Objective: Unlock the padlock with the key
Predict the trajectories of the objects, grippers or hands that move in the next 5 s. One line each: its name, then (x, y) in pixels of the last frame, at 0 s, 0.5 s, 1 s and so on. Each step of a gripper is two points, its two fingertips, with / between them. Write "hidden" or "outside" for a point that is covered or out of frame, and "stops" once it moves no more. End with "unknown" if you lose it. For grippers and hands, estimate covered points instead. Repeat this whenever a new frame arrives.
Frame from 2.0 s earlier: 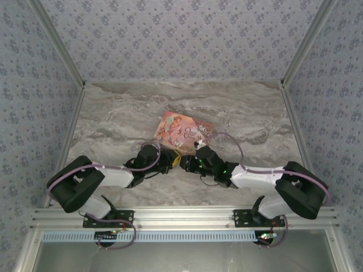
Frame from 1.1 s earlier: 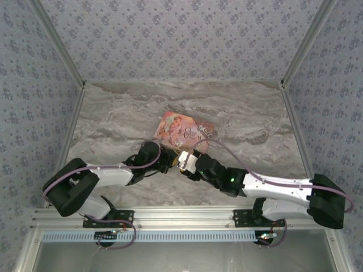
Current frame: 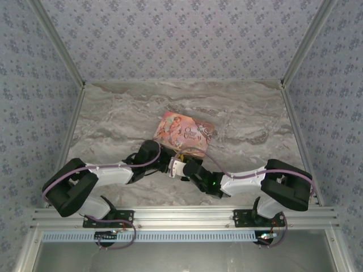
pink illustrated box: (184, 135) (184, 135) (184, 135) (184, 135) (184, 134) (184, 132) (186, 130) (187, 128) stops
robot's left gripper: (178, 157)/(179, 156) (178, 156)/(178, 155) (179, 156)/(179, 155) (178, 156)/(179, 155) (179, 155)/(179, 154) (180, 155)/(180, 153) (166, 154)/(170, 142) (155, 149)/(163, 138) (147, 142)/(158, 129) (153, 133)/(165, 122) (157, 136)/(166, 127)
robot's right gripper: (181, 160)/(182, 157) (181, 160)/(182, 157) (179, 160)/(181, 156) (180, 158)/(181, 157) (180, 157)/(181, 157) (181, 157)/(181, 157) (185, 154)/(185, 154) (189, 151)/(189, 151) (194, 154)/(199, 158) (198, 147)/(210, 154) (196, 142)/(206, 148)

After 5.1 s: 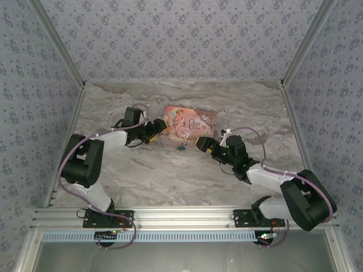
pink illustrated box: (188, 128) (186, 130) (185, 130) (185, 130) (185, 130) (184, 130) (183, 130) stops
small blue padlock: (183, 147) (189, 149) (189, 150) hidden hidden hidden hidden (188, 153) stops
small metal key: (177, 150) (184, 153) (185, 154) hidden hidden hidden hidden (187, 161) stops
robot's left gripper: (157, 136)/(166, 128) (158, 146)/(167, 139) (157, 148)/(167, 140) stops
robot's right gripper: (197, 141)/(207, 148) (202, 134)/(213, 138) (194, 148)/(205, 146) (183, 150)/(193, 147) (184, 150)/(192, 148) (184, 151)/(190, 149) (185, 151)/(189, 150) (186, 151)/(189, 151) (188, 151)/(188, 151) stops

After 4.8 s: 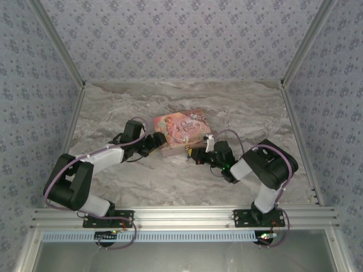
small blue padlock: (188, 152) (188, 151) (190, 148) (194, 144) (203, 137) (212, 141) (214, 159) (212, 173) stops
small metal key: (188, 161) (187, 158) (188, 155) (191, 150) (200, 143) (211, 149) (214, 166) (213, 179) stops
robot's left gripper: (156, 149)/(165, 141) (156, 151)/(166, 143) (157, 151)/(166, 143) (157, 151)/(167, 144) (157, 151)/(167, 144) (147, 147)/(161, 138) (129, 130)/(147, 124) (123, 132)/(142, 125) stops
robot's right gripper: (190, 150)/(190, 150) (191, 147)/(192, 147) (192, 145)/(193, 145) (197, 139)/(197, 140) (206, 134)/(206, 134) (215, 133)/(216, 133) (213, 159)/(213, 159) (212, 170)/(212, 170) (211, 170)/(212, 170) (210, 170)/(211, 170) (207, 167)/(212, 167)

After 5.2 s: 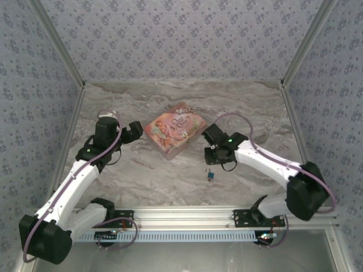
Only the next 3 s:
robot's left gripper: (119, 133)/(138, 126) (98, 127)/(119, 119) (84, 138)/(104, 128) (91, 140)/(111, 133) (97, 136)/(117, 131) (105, 136)/(125, 135) (102, 129)/(121, 127)
robot's right gripper: (210, 159)/(215, 159) (232, 139)/(251, 141) (245, 143)/(266, 145) (242, 136)/(261, 137) (239, 134)/(258, 134) (241, 128)/(260, 128) (241, 128)/(260, 129)

